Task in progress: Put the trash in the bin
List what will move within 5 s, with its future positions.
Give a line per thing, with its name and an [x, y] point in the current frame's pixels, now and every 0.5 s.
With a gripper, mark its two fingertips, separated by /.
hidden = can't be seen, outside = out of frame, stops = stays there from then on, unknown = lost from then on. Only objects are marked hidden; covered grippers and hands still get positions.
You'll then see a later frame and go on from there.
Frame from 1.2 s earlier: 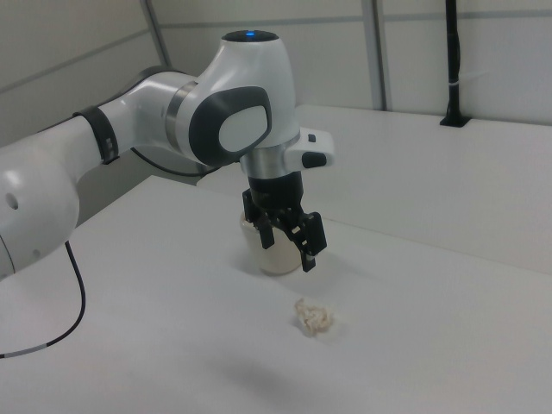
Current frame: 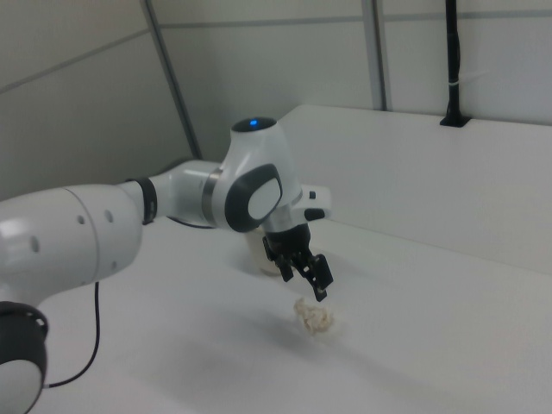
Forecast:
crumpled white paper: [314, 317] [314, 317] [314, 317] [313, 305] [300, 265] [278, 210] hidden hidden hidden hidden hidden
gripper: [321, 297]/[291, 279] [330, 316]/[301, 300] [331, 333]/[305, 320] [324, 328]/[313, 322] [315, 275]/[311, 272] [288, 225]/[285, 222] [265, 217]/[263, 214] [271, 219]/[261, 203] [271, 226]/[254, 201] [281, 258]/[259, 239] [301, 275]/[270, 259]

